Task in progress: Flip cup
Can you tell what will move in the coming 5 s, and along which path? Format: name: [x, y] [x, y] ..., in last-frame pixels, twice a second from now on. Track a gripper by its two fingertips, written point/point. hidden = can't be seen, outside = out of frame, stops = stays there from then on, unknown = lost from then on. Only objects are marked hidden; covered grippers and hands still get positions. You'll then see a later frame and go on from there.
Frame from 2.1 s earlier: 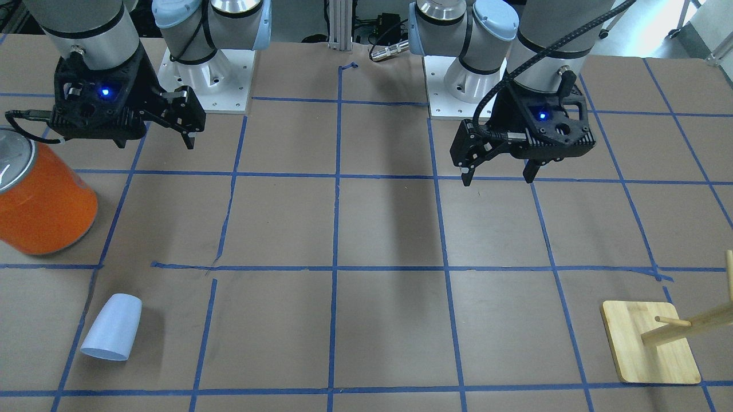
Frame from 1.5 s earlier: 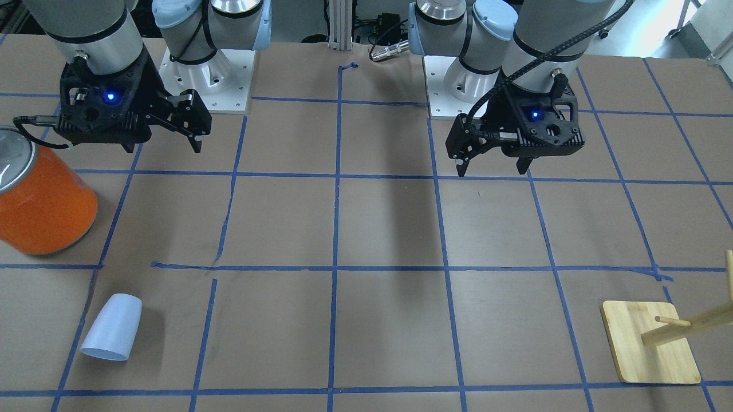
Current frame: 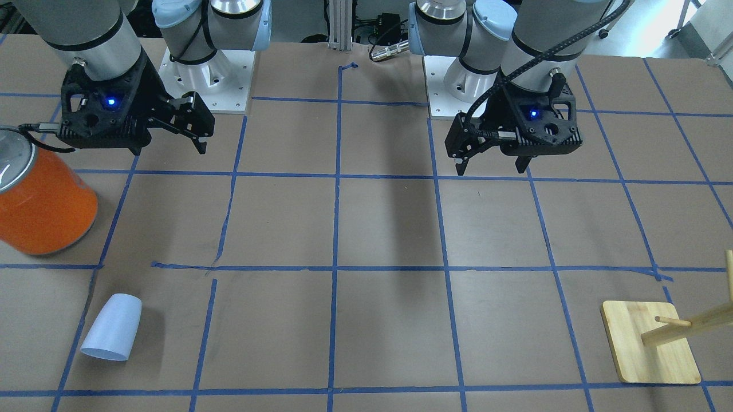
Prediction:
robot's right gripper: [200, 149]/[140, 150] [197, 149]/[137, 149] [196, 149]/[136, 149] [196, 149]/[136, 149] [194, 150]/[134, 150] [130, 190]/[70, 185] [103, 256]/[46, 249] [128, 295]/[74, 298] [141, 319]/[91, 324] [143, 329]/[94, 334] [139, 333]/[97, 339]

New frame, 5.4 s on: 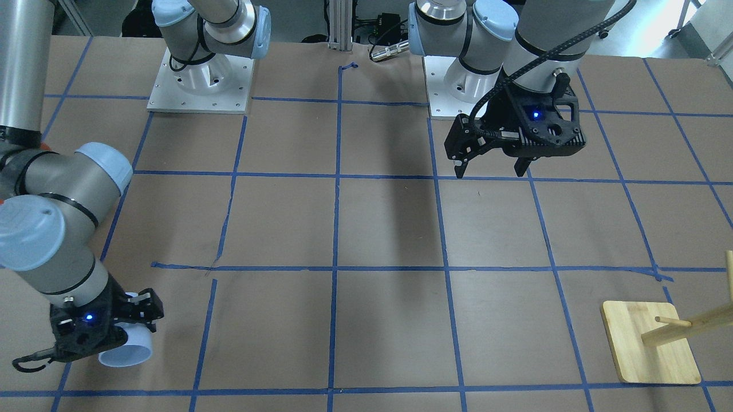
light blue cup: [127, 338] [240, 313] [345, 289] [355, 286] [366, 281] [372, 279] [376, 279] stops
robot's left gripper: [515, 171]/[461, 173] [519, 171]/[465, 173] [526, 173]/[471, 174] [529, 174]/[474, 175] [529, 174]/[475, 175] [529, 174]/[474, 175] [528, 175]/[473, 176] [509, 186]/[458, 185] [473, 219]/[429, 215] [440, 240]/[405, 234] [415, 251]/[385, 245]
robot's right gripper: [176, 326]/[132, 345] [289, 301]/[265, 334] [352, 277]/[348, 310] [366, 271]/[369, 303] [372, 267]/[376, 299] [374, 263]/[379, 299] [367, 250]/[370, 290] [311, 222]/[284, 261] [213, 184]/[160, 208] [176, 173]/[114, 174] [168, 167]/[104, 162]

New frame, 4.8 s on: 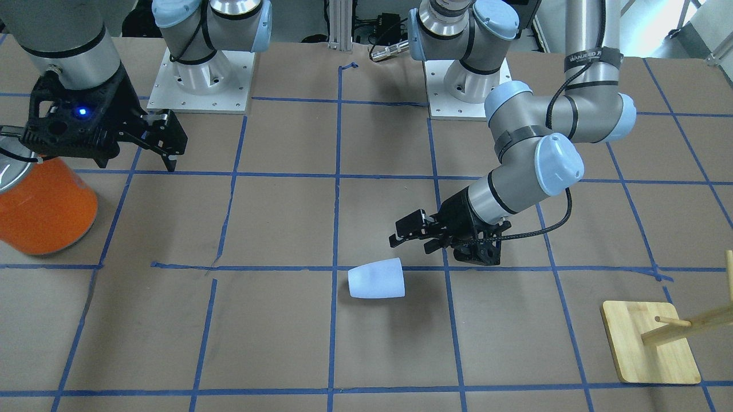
light blue cup: [378, 279] [378, 279] [378, 279] [377, 279] [375, 280] [374, 280] [379, 282] [397, 287] [432, 297] [468, 309] [505, 322]
robot's left gripper: [422, 249]/[390, 243] [410, 256]/[380, 249] [407, 267]/[378, 260] [402, 275]/[375, 268] [395, 281]/[373, 275] [388, 285]/[374, 280] [383, 284]/[379, 283] [387, 286]/[385, 285] [423, 298]/[421, 298] [497, 313]/[494, 313] [516, 333]/[513, 333]

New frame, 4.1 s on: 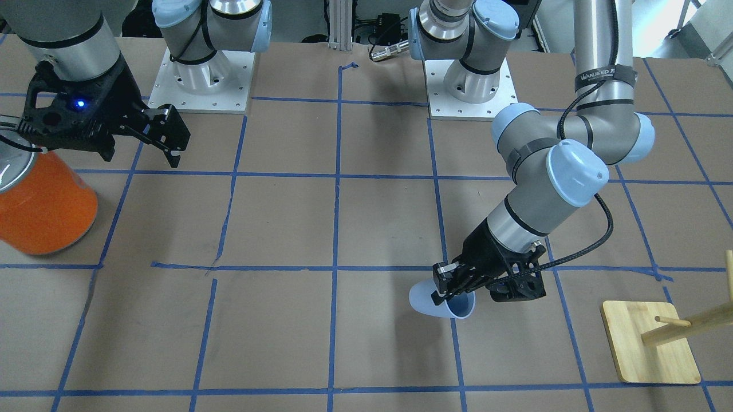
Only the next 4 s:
light blue cup: [442, 300] [479, 313] [515, 326] [531, 330] [528, 326] [525, 323] stops
robot's left gripper: [443, 301]/[441, 301] [507, 320]/[504, 321] [517, 335]/[514, 335] [518, 337]/[515, 337] [521, 331]/[508, 332] [547, 322]/[501, 325] [568, 247]/[515, 252] [568, 160]/[512, 166] [567, 152]/[510, 158]

